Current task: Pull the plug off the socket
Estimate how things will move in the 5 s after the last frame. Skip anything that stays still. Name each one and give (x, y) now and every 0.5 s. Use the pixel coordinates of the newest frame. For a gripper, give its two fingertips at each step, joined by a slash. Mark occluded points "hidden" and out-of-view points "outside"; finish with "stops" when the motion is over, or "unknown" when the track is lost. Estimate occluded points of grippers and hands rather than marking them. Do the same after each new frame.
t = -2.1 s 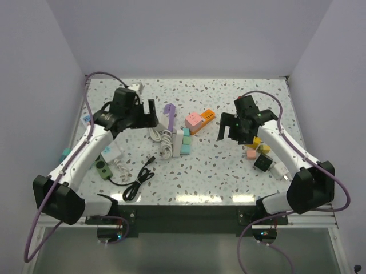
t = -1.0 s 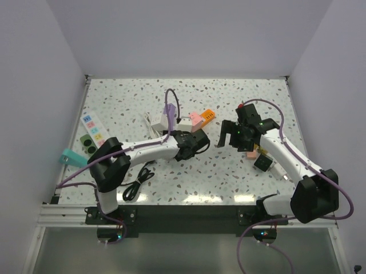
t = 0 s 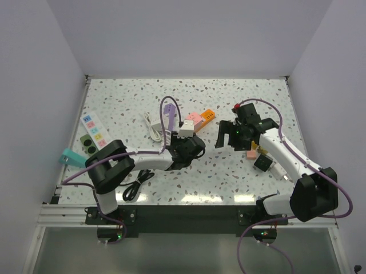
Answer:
small white power strip: hidden (183, 146) (184, 146) (181, 146) (180, 144) (176, 141) (174, 140) (177, 141) (181, 145) (183, 146) (176, 145)
light teal plug: hidden (190, 154) (191, 155) (190, 154) (195, 153) (210, 152) (234, 150) stops
green plug: hidden (192, 146) (194, 147) (192, 145) (190, 143) (186, 139) (185, 138) (187, 140) (191, 144) (193, 146) (208, 149)
darker teal plug: hidden (192, 138) (197, 139) (194, 137) (191, 135) (186, 131) (185, 130) (188, 132) (192, 135) (194, 137) (186, 135)
robot's left gripper: (176, 141)/(187, 142) (177, 144)/(184, 144) (180, 145)/(187, 145) (178, 145)/(185, 144) (176, 145)/(183, 145) (169, 140)/(175, 139) (170, 139)/(176, 138) (173, 141)/(179, 140) (177, 145)/(184, 144) (178, 145)/(184, 145) (183, 144)/(189, 144)
robot's right gripper: (216, 147)/(234, 149) (208, 149)/(224, 152) (199, 145)/(209, 152) (192, 152)/(202, 159) (187, 154)/(190, 156) (208, 152)/(211, 155) (237, 149)/(241, 152) (233, 143)/(250, 151) (198, 143)/(209, 151) (190, 144)/(192, 147) (206, 145)/(208, 148)

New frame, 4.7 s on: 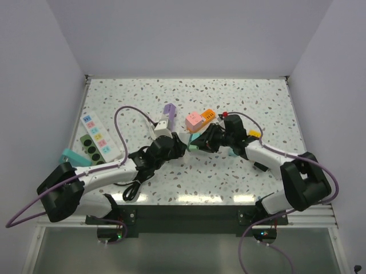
small white power strip: (183, 146) (173, 144) (173, 145) (177, 146) (182, 148) (185, 148) (188, 149) (196, 151) (176, 150) (133, 128) (116, 127)
green plug: (193, 147) (220, 149) (237, 148) (242, 146) (241, 145) (240, 145) (240, 145) (240, 145) hidden (240, 144) (240, 144)
darker teal plug: (195, 137) (182, 135) (183, 135) (189, 138) (196, 142) (198, 143) (201, 143) (210, 143) (222, 145) (241, 148) (243, 150)
robot's left gripper: (179, 145)/(185, 144) (166, 144)/(172, 143) (167, 143)/(173, 142) (173, 144)/(179, 143) (181, 148)/(187, 148) (182, 146)/(188, 146) (184, 145)/(190, 144) (190, 144)/(196, 143) (173, 142)/(180, 141) (128, 120)/(135, 117) (101, 125)/(107, 122)
robot's right gripper: (192, 144)/(195, 147) (216, 148)/(219, 151) (237, 143)/(243, 147) (223, 133)/(236, 141) (198, 136)/(208, 145) (196, 138)/(198, 141) (196, 139)/(198, 143) (208, 139)/(211, 143) (221, 140)/(223, 143) (240, 143)/(244, 146) (241, 145)/(250, 150)

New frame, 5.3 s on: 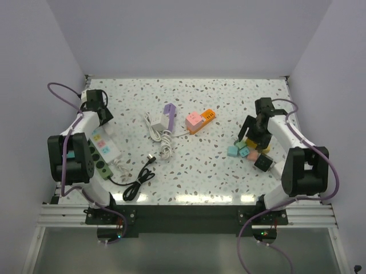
darker teal plug: (244, 152) (241, 160) stops
orange power strip: (202, 122) (202, 122) (200, 123) (196, 124) (192, 128) (192, 131) (183, 130) (182, 131) (185, 131) (186, 126) (180, 124)
pink cube adapter: (194, 120) (194, 120) (193, 123) (193, 127) (196, 141) (197, 148) (190, 143) (189, 144) (191, 144) (193, 139) (192, 138)
purple power strip: (169, 118) (169, 118) (169, 118) (169, 118) (171, 118) (173, 118) hidden hidden hidden (178, 124) (179, 127)
white cube adapter: (160, 122) (160, 122) (160, 122) (160, 122) (161, 122) (163, 123) hidden hidden hidden (166, 127) (167, 130)
robot's left gripper: (98, 124)/(107, 119) (99, 125)/(115, 116) (120, 130)/(138, 124) (133, 141)/(150, 137) (152, 137)/(168, 135) (173, 124)/(189, 124) (173, 125)/(189, 131) (185, 129)/(194, 132) (187, 129)/(192, 129) (189, 125)/(193, 125) (180, 121)/(184, 120)
robot's right gripper: (241, 141)/(256, 148) (216, 119)/(234, 124) (186, 112)/(203, 120) (186, 122)/(200, 127) (193, 145)/(205, 143) (195, 151)/(205, 149) (188, 145)/(197, 143) (187, 145)/(195, 144) (185, 143)/(198, 141) (184, 138)/(193, 137) (185, 136)/(195, 135)

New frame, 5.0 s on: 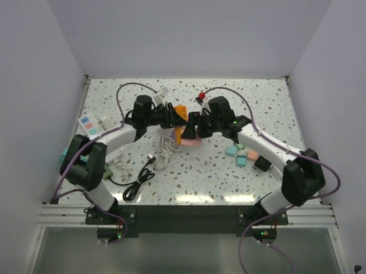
orange power strip: (180, 124) (164, 113) (190, 138) (188, 129) (164, 75) (153, 82) (104, 78) (98, 89) (94, 105) (87, 106) (87, 106)
pink cube adapter: (192, 138) (226, 136) (233, 133) (237, 130) (237, 131) (237, 131) (241, 129) (241, 124) (240, 122) (240, 122) hidden
purple power strip: (179, 127) (182, 128) (185, 131) (186, 130) (190, 120) stops
white cube adapter: (167, 130) (170, 131) hidden hidden (180, 126) (179, 128) stops
robot's left gripper: (181, 122)/(185, 122) (164, 111)/(168, 110) (191, 135)/(196, 136) (193, 132)/(199, 132) (163, 71)/(169, 71) (154, 84)/(160, 83) (100, 72)/(107, 69) (94, 87)/(100, 85) (87, 110)/(104, 102) (94, 101)/(113, 93) (143, 121)/(161, 120)
robot's right gripper: (184, 136)/(193, 135) (216, 135)/(228, 135) (228, 132)/(240, 135) (232, 129)/(243, 132) (231, 129)/(243, 132) (232, 130)/(243, 134) (232, 130)/(250, 135) (234, 123)/(252, 129) (230, 115)/(248, 122) (190, 115)/(208, 118) (183, 119)/(197, 123)

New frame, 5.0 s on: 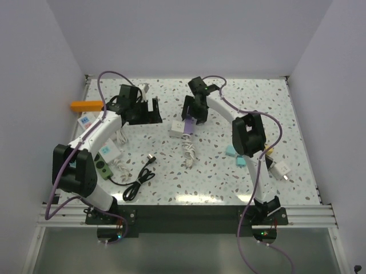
purple power strip: (190, 121) (189, 126) (183, 126) (181, 125) (180, 126) (175, 127) (173, 131) (174, 132) (177, 131) (178, 130) (175, 131)
white cube adapter: (177, 128) (180, 134) (182, 138) (184, 141) (186, 144) (183, 140) (180, 140) (184, 140) (186, 138) (192, 135) (226, 121)
robot's left gripper: (144, 122)/(162, 121) (155, 123)/(171, 123) (170, 119)/(180, 117) (179, 118)/(181, 117) (180, 121)/(181, 121) (174, 116)/(177, 115) (172, 121)/(176, 120) (174, 122)/(179, 120) (177, 133)/(187, 130) (180, 132)/(185, 130) (175, 132)/(180, 131)
robot's right gripper: (184, 120)/(196, 123) (185, 131)/(189, 133) (181, 127)/(183, 128) (179, 127)/(180, 129) (179, 125)/(184, 131) (190, 138)/(205, 136) (185, 140)/(201, 136) (178, 148)/(187, 146) (179, 145)/(189, 143) (181, 145)/(191, 143) (208, 127)/(218, 126)

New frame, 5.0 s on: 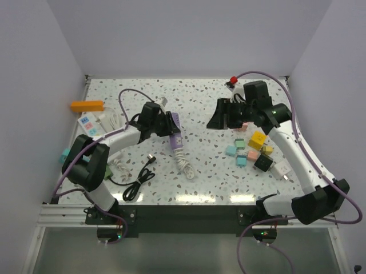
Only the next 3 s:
purple power strip: (175, 131) (160, 115) (121, 113) (111, 112) (110, 111) hidden (110, 111)
white cube adapter: (226, 121) (236, 127) (238, 133) (243, 136) (247, 135) stops
robot's left gripper: (175, 132)/(180, 131) (160, 119)/(166, 117) (113, 111)/(120, 109) (100, 116)/(117, 109) (110, 106)/(128, 100) (128, 120)/(144, 117) (127, 127)/(143, 126)
robot's right gripper: (208, 127)/(218, 126) (224, 131)/(237, 133) (231, 137)/(243, 139) (234, 135)/(246, 138) (236, 129)/(255, 135) (242, 122)/(263, 128) (246, 137)/(266, 140)

